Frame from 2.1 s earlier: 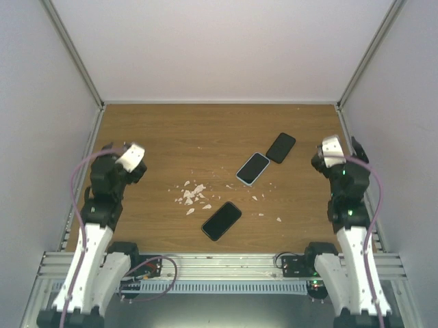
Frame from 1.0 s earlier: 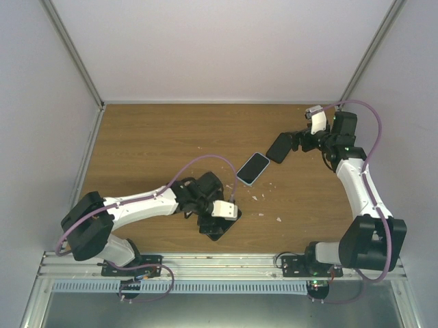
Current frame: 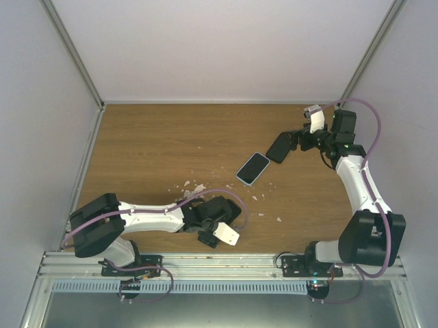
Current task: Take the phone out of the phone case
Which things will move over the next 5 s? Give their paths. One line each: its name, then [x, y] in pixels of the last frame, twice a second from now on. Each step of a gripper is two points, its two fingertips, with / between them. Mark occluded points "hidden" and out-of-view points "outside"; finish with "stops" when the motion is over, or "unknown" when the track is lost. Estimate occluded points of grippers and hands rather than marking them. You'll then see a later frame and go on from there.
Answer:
black phone: [222, 217] [219, 204] [218, 200] [218, 200] [218, 200] [218, 200] [218, 200] [217, 202] [218, 195] [220, 150] [216, 134]
black phone case: [222, 217] [219, 204] [218, 200] [218, 200] [218, 200] [218, 200] [218, 200] [217, 202] [218, 195] [220, 150] [216, 134]
robot's left gripper: [229, 214]/[218, 239] [204, 186]/[201, 211] [192, 162]/[200, 184] [169, 145]/[186, 156] [167, 143]/[185, 152] [167, 143]/[185, 153] [167, 144]/[185, 153] [166, 144]/[185, 153] [167, 143]/[186, 152] [177, 140]/[191, 148] [186, 121]/[196, 125]
robot's right gripper: [283, 134]/[304, 126] [278, 141]/[296, 131] [252, 161]/[267, 146] [224, 196]/[234, 176] [216, 208]/[225, 187] [214, 206]/[224, 186] [212, 211]/[221, 191] [212, 212]/[221, 191] [215, 204]/[224, 189] [213, 157]/[225, 141] [211, 143]/[224, 127]

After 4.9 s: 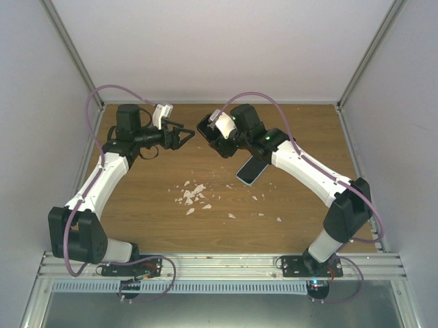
black phone: [216, 135] [215, 130] [214, 129] [213, 138] [216, 153] [222, 166] [238, 137] [242, 133] stops
black phone case: [216, 135] [215, 130] [214, 129] [213, 138] [216, 153] [222, 166] [238, 137] [242, 133] stops
robot's left gripper: [182, 126]/[193, 133] [198, 122]/[206, 124] [202, 122]/[204, 122] [200, 130]/[201, 132] [207, 147]/[207, 149] [213, 155]/[213, 160] [210, 146]/[211, 162] [216, 145]/[217, 159] [220, 146]/[221, 158] [220, 145]/[222, 154] [219, 146]/[222, 152]
robot's right gripper: [211, 144]/[224, 128] [209, 138]/[223, 122] [209, 136]/[223, 121] [213, 145]/[227, 123] [218, 160]/[223, 143] [221, 159]/[221, 157] [242, 128]/[243, 127] [250, 122]/[250, 121] stops

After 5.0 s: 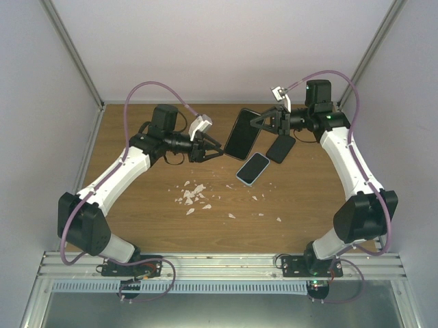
black phone: [243, 134] [242, 141] [243, 141] [244, 139] [244, 138] [242, 140] [242, 142] [242, 141] [241, 141] [236, 143] [231, 141]
black phone case: [243, 134] [242, 141] [243, 141] [244, 139] [244, 138] [242, 140] [242, 142] [242, 141] [241, 141] [236, 143] [231, 141]
robot's left gripper: [219, 145]/[222, 152] [213, 141]/[216, 145] [214, 146]/[215, 155] [222, 150]/[223, 159] [223, 148]/[225, 155] [223, 149]/[223, 156] [223, 152]/[221, 160] [222, 151]/[222, 157] [224, 151]/[225, 156] [232, 153]/[231, 156] [230, 154]/[230, 154]
robot's right gripper: [251, 123]/[250, 122] [250, 129]/[249, 128] [253, 127]/[252, 126] [252, 126]/[252, 126] [251, 125]/[251, 125] [250, 128]/[250, 127] [251, 129]/[250, 128] [250, 129]/[249, 128] [247, 130]/[247, 129] [245, 134]/[244, 133] [241, 133]/[241, 132]

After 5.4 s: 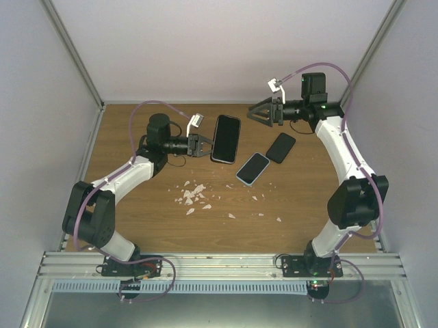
black phone: [226, 139] [224, 142] [221, 145] [220, 147] [219, 147] [220, 147] [225, 148] [228, 149] [231, 150] [232, 150] [236, 149]
black phone case: [226, 139] [223, 141] [219, 144] [217, 146] [215, 145] [215, 145] [211, 144] [198, 140] [184, 134] [183, 130] [201, 142]
robot's left gripper: [221, 147]/[221, 147] [212, 145]/[213, 144] [211, 148]/[212, 147] [211, 148]/[212, 147] [211, 148]/[211, 146] [211, 147]/[212, 146] [206, 150]/[207, 148] [193, 149]/[193, 147] [177, 142]/[178, 141] [184, 138]/[185, 138] [200, 151]/[201, 150]
robot's right gripper: [248, 115]/[249, 111] [228, 140]/[237, 125] [213, 152]/[220, 135] [212, 154]/[217, 139] [216, 149]/[219, 139] [216, 142]/[217, 141] [215, 140]/[216, 138] [214, 144]/[214, 142] [216, 143]/[216, 142] [220, 145]/[221, 143] [227, 141]/[228, 140]

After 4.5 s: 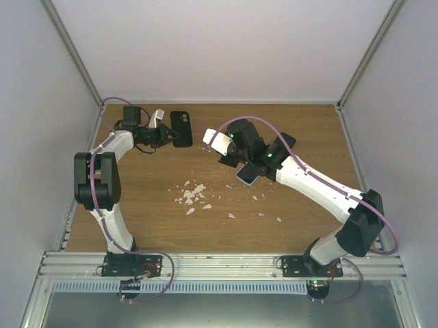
black phone: [232, 150] [236, 149] [237, 150] [236, 151] [229, 153] [226, 154] [226, 158] [225, 160] [224, 160] [224, 157] [222, 153]
black phone case: [181, 129] [200, 141] [203, 147] stops
robot's left gripper: [179, 137]/[180, 136] [199, 150]/[200, 149] [200, 155]/[202, 154] [195, 155]/[206, 147] [187, 156]/[201, 147] [184, 154]/[198, 145] [181, 153]/[196, 144] [180, 153]/[194, 144] [180, 153]/[194, 143] [180, 153]/[194, 143] [177, 137]/[192, 131]
robot's right gripper: [218, 144]/[218, 142] [226, 143]/[226, 141] [230, 143]/[230, 142] [229, 143]/[230, 142] [226, 146]/[226, 145] [226, 149]/[226, 148] [225, 159]/[226, 152] [222, 167]/[223, 155] [220, 169]/[221, 152] [220, 166]/[221, 149] [214, 155]/[219, 131]

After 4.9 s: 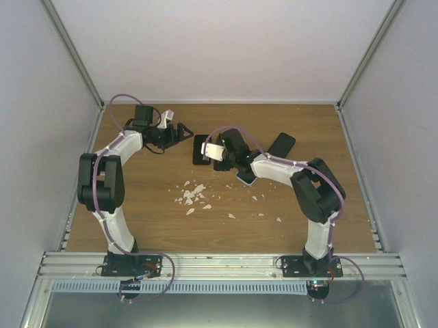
phone in light blue case: [253, 169] [253, 169] [253, 169] [253, 169] [259, 175] [264, 185] [265, 191] [262, 190] [255, 193] [250, 195] [250, 195]
robot's left gripper: [178, 141]/[193, 134] [192, 128]/[208, 128] [232, 148]/[249, 154] [242, 158]/[259, 166] [247, 165]/[264, 174] [263, 179]/[272, 197] [257, 184]/[259, 206] [259, 181]/[259, 200] [252, 181]/[252, 199] [245, 186]/[243, 197] [244, 177]/[242, 202]
robot's right gripper: [216, 160]/[220, 137] [227, 135]/[241, 111] [264, 128]/[285, 109] [272, 134]/[294, 117] [273, 135]/[295, 118] [273, 136]/[295, 119] [274, 142]/[295, 125] [287, 146]/[307, 133] [295, 128]/[311, 111] [292, 138]/[307, 127] [287, 148]/[301, 138]

